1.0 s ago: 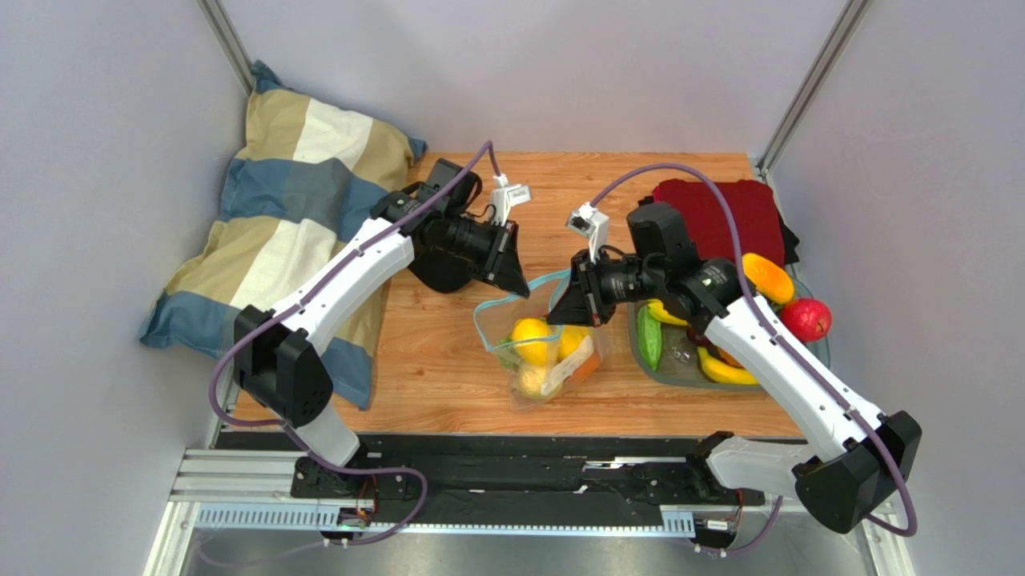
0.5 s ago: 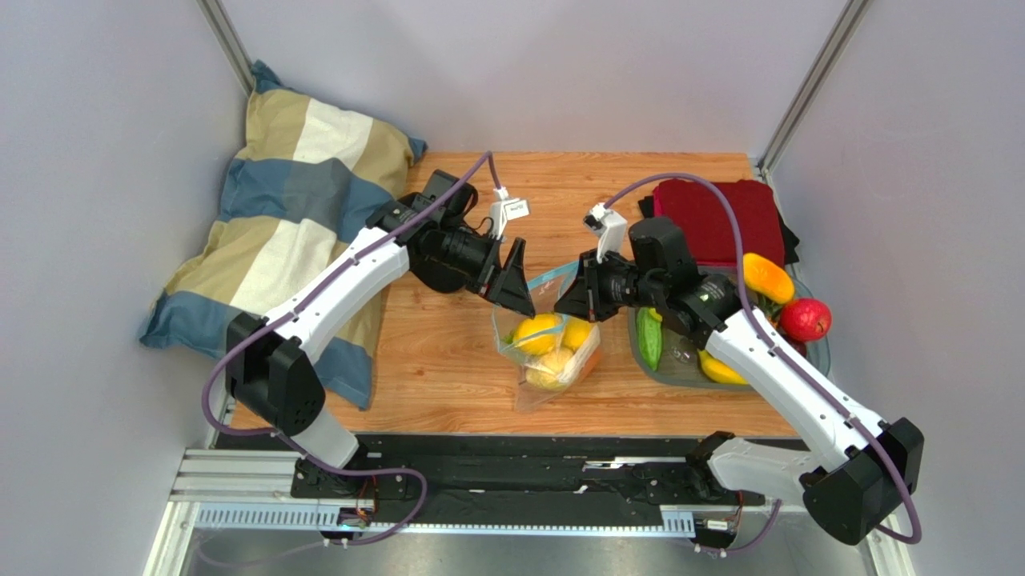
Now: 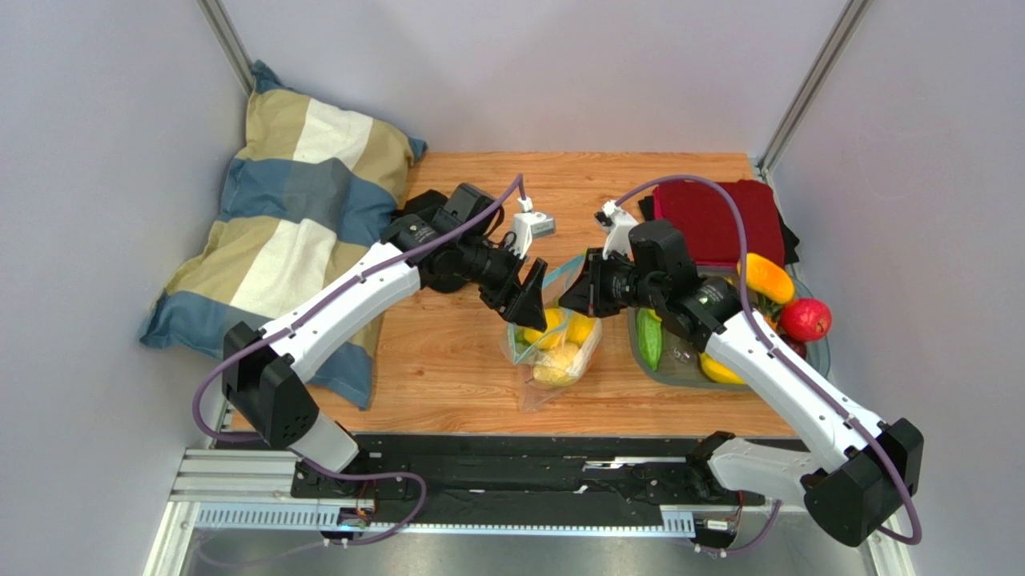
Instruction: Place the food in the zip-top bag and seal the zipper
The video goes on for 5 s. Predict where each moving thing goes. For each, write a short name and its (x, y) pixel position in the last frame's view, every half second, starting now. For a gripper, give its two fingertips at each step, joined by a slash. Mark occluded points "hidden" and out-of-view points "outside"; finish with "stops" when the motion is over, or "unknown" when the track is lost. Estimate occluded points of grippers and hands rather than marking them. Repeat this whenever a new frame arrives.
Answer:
clear zip-top bag of fruit: (554, 334) (555, 334) (556, 334) (550, 342) (528, 376) (525, 383) (527, 380) (527, 379) (530, 381) stops
robot's left gripper: (528, 311)/(546, 327) (536, 309)/(558, 327) (544, 311)/(554, 320) (539, 318)/(539, 318) (499, 346)/(499, 346) (504, 345)/(504, 345) (509, 338)/(507, 342) (571, 325)/(567, 345) (599, 346)/(596, 362) (597, 357)/(597, 357) (575, 354)/(575, 354)
robot's right gripper: (560, 302)/(560, 302) (559, 296)/(559, 296) (556, 295)/(556, 295) (564, 280)/(592, 283) (589, 363)/(604, 320) (589, 380)/(591, 344) (588, 359)/(588, 359) stops

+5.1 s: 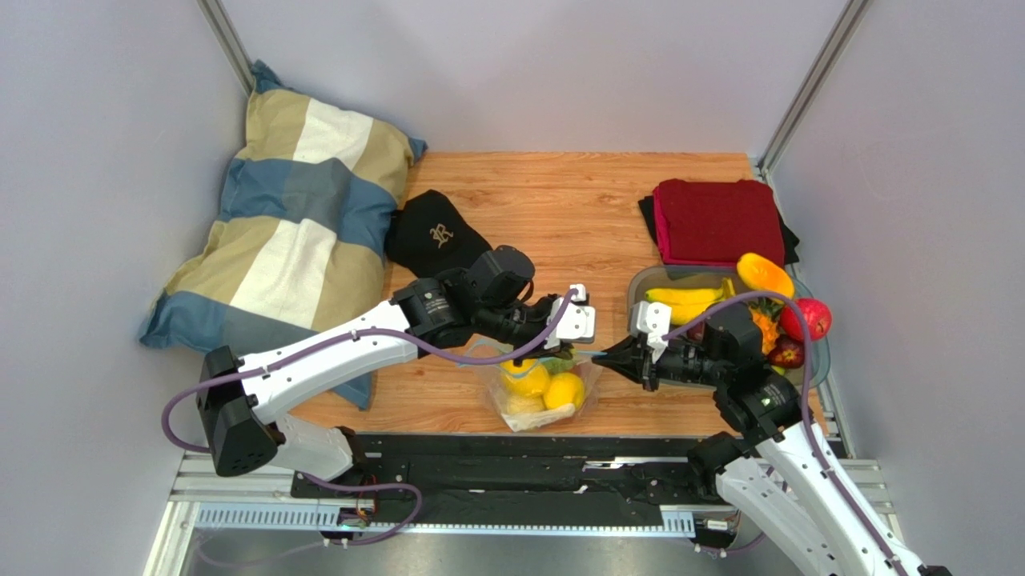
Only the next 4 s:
clear zip-top bag of fruit: (536, 382) (544, 380) (540, 377) (538, 375) (535, 360) (525, 315) (532, 304) (538, 298) (538, 298)
robot's left gripper: (570, 354)/(570, 354) (525, 344)/(525, 344) (484, 338)/(484, 338) (453, 337)/(453, 337) (453, 328)/(453, 328) (468, 261)/(468, 261) (464, 255)/(481, 273) (407, 224)/(442, 247) (390, 255)/(426, 270)
robot's right gripper: (593, 358)/(593, 358) (601, 353)/(601, 353) (606, 353)/(606, 353) (607, 353)/(607, 353) (602, 334)/(602, 334) (590, 288)/(590, 288) (579, 286)/(600, 265) (633, 251)/(674, 231) (653, 280)/(695, 273)

